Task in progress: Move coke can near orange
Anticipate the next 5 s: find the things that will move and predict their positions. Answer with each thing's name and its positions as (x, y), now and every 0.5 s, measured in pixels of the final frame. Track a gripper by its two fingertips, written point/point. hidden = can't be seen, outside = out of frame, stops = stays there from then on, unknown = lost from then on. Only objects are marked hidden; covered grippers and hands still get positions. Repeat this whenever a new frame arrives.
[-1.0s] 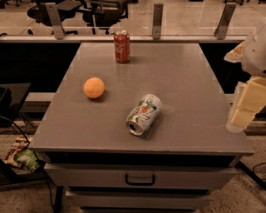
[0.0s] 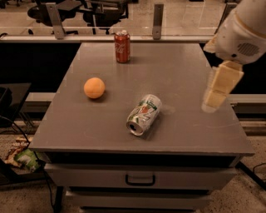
robot gripper: (208, 109)/(205, 49) (182, 88)/(186, 39) (161, 70)/(171, 32) (146, 62)/(157, 30) (133, 58)/(145, 31) (123, 58)/(134, 35) (116, 57)/(126, 35) (112, 54)/(120, 34) (111, 52)/(117, 34) (114, 50)/(117, 38) (117, 49)/(121, 38)

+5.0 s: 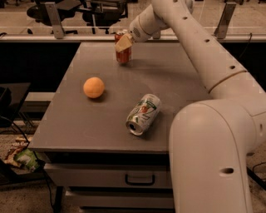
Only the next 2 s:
red coke can: (123, 47) (121, 53) (118, 58) (114, 64) (113, 67)
robot gripper: (117, 49)/(121, 38) (114, 56)/(118, 43) (111, 62)/(115, 48) (108, 68)/(112, 54) (106, 72)/(111, 57)

